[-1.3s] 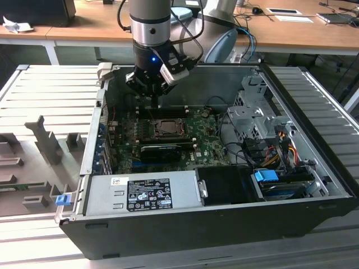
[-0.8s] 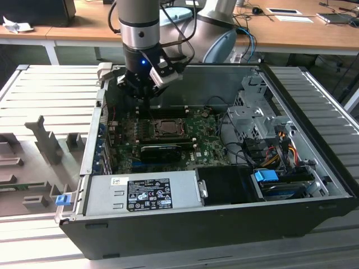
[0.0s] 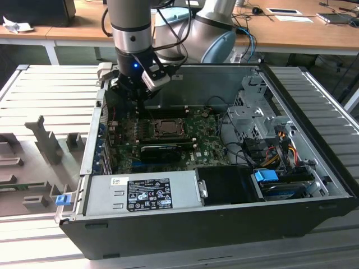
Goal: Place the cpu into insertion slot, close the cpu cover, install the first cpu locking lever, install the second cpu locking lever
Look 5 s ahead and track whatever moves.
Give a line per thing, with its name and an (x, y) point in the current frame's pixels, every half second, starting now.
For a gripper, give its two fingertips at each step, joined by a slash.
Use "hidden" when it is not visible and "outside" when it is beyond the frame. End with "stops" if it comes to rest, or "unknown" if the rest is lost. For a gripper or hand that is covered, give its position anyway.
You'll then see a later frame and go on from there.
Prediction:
thin metal CPU locking lever: (150, 114) (152, 113) (153, 113) (155, 112) (165, 114) (166, 114) (166, 114) (166, 114) (166, 115) (167, 116) (167, 117)
gripper: (141, 115)/(141, 115) (140, 113)/(140, 113) (141, 110)/(141, 110) (152, 110)/(152, 110) (164, 112)/(164, 112) (167, 111)/(166, 111) (167, 113)/(167, 113) (168, 114)/(168, 114) (168, 114)/(168, 114) (170, 116)/(170, 116) (172, 117)/(172, 117)

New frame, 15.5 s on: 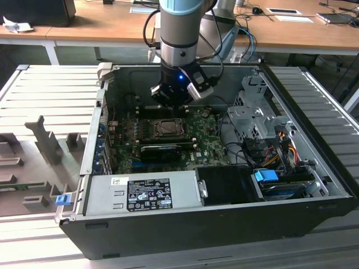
gripper: (175, 118)/(175, 118) (175, 119)/(175, 119) (176, 119)/(175, 119) (176, 117)/(176, 117) (176, 120)/(176, 120) (177, 124)/(177, 124) (178, 126)/(177, 126) stops

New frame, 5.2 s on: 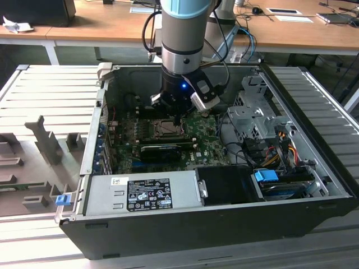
gripper: (178, 128)/(178, 128) (178, 130)/(178, 130) (174, 134)/(174, 134) (167, 136)/(167, 136) (164, 139)/(164, 139) (161, 140)/(161, 140) (158, 140)/(158, 140) (158, 141)/(157, 141) stops

